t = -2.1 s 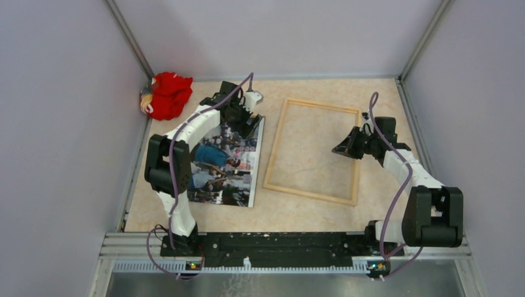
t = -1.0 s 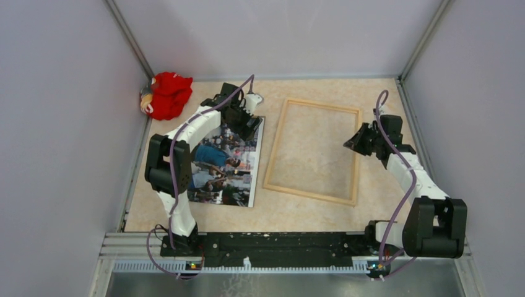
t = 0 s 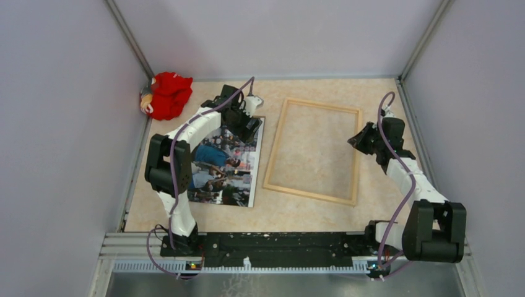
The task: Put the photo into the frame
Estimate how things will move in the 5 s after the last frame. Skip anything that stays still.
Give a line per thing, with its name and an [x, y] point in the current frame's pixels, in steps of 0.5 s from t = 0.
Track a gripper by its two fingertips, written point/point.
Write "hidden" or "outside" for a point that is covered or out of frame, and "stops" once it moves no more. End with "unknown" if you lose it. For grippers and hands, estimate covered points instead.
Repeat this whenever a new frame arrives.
robot's left gripper: [237, 128]/[252, 140] [237, 129]/[252, 141] [250, 138]/[261, 148] [259, 147]/[265, 153] [260, 147]/[266, 153] [259, 147]/[266, 153] [259, 147]/[265, 153] [257, 146]/[264, 151] [243, 134]/[250, 137] stops
robot's right gripper: [350, 140]/[350, 140] [350, 141]/[350, 141] [348, 137]/[348, 137] [340, 130]/[340, 130] [339, 131]/[341, 133] [339, 139]/[344, 145] [342, 142]/[342, 142] [337, 118]/[337, 119] [332, 106]/[332, 106] [331, 120]/[331, 120] [336, 134]/[336, 135]

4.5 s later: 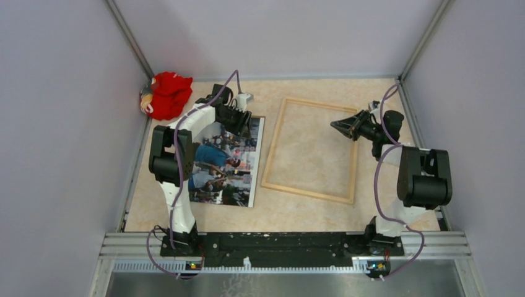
robot's left gripper: [244, 134]/[251, 137] [243, 134]/[250, 137] [244, 135]/[251, 138] [245, 135]/[251, 138] [244, 136]/[251, 139] [244, 136]/[251, 139] [244, 136]/[251, 139] [245, 136]/[251, 139] [248, 138]/[254, 141] [251, 144]/[258, 148] [252, 144]/[259, 148]
robot's right gripper: [332, 123]/[332, 123] [337, 135]/[337, 135] [339, 141]/[339, 141] [340, 143]/[340, 143] [342, 143]/[342, 143] [343, 143]/[343, 143] [343, 145]/[343, 145] [343, 144]/[343, 144] [341, 139]/[341, 139] [338, 139]/[340, 142] [334, 140]/[344, 147]

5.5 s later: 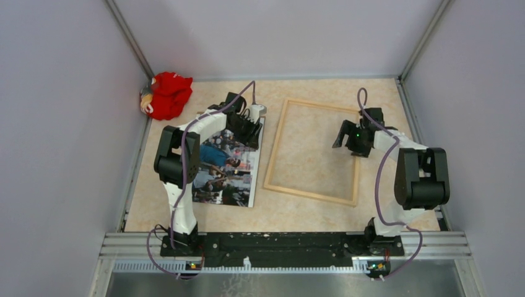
robot's left gripper: [251, 144]/[258, 148] [251, 144]/[258, 148] [251, 143]/[258, 148] [250, 143]/[257, 148] [208, 116]/[222, 122] [176, 142]/[190, 147] [178, 145]/[191, 149] [181, 146]/[192, 150] [182, 146]/[193, 149] [180, 141]/[192, 145] [171, 137]/[184, 141]
robot's right gripper: [334, 147]/[351, 154] [336, 147]/[359, 152] [341, 143]/[364, 147] [343, 135]/[355, 137] [275, 108]/[297, 108] [251, 131]/[271, 131] [251, 137]/[269, 138] [244, 141]/[262, 139] [235, 143]/[252, 139] [243, 140]/[261, 136] [249, 135]/[268, 133]

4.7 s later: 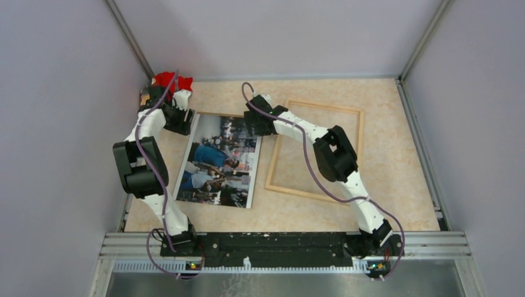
printed photo: [221, 160] [221, 160] [222, 161] [223, 161] [223, 161] [223, 161] [222, 161] [222, 160] [226, 155] [262, 125] [323, 100]
robot's left gripper: [175, 128]/[189, 133] [171, 141]/[185, 145] [176, 140]/[189, 144] [178, 138]/[191, 143] [180, 138]/[194, 143] [181, 138]/[194, 143] [181, 139]/[194, 143] [181, 139]/[194, 143] [181, 139]/[194, 143] [176, 130]/[195, 136] [179, 131]/[198, 136]
robot's right gripper: [251, 136]/[270, 133] [248, 135]/[267, 134] [246, 137]/[265, 137] [246, 138]/[265, 137] [241, 141]/[261, 137] [242, 142]/[261, 139] [245, 132]/[254, 133] [247, 131]/[256, 134] [251, 137]/[252, 137] [268, 81]/[269, 81] [367, 76]/[368, 76]

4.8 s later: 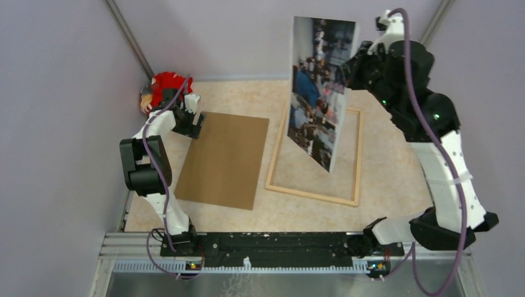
printed photo: [320, 89] [328, 122] [327, 148] [321, 157] [322, 155] [315, 151] [313, 153] [317, 153] stops
robot's right gripper: [344, 64]/[344, 64] [337, 99]/[337, 99] [298, 117]/[299, 117] [296, 123]/[296, 123] [297, 123]/[297, 123] [303, 119]/[303, 119] [312, 112]/[312, 112] [323, 112]/[323, 112] [318, 108]/[318, 108] [313, 114]/[313, 115] [316, 118]/[316, 118]

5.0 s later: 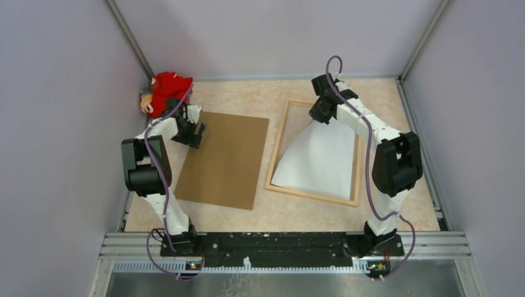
robot's right gripper: [316, 118]/[316, 118] [323, 118]/[324, 118] [326, 117]/[326, 117] [316, 119]/[328, 123] [303, 117]/[324, 125] [299, 118]/[319, 125] [308, 113]/[326, 123] [338, 107]/[346, 112] [338, 116]/[344, 119] [339, 115]/[344, 118] [330, 106]/[336, 109]

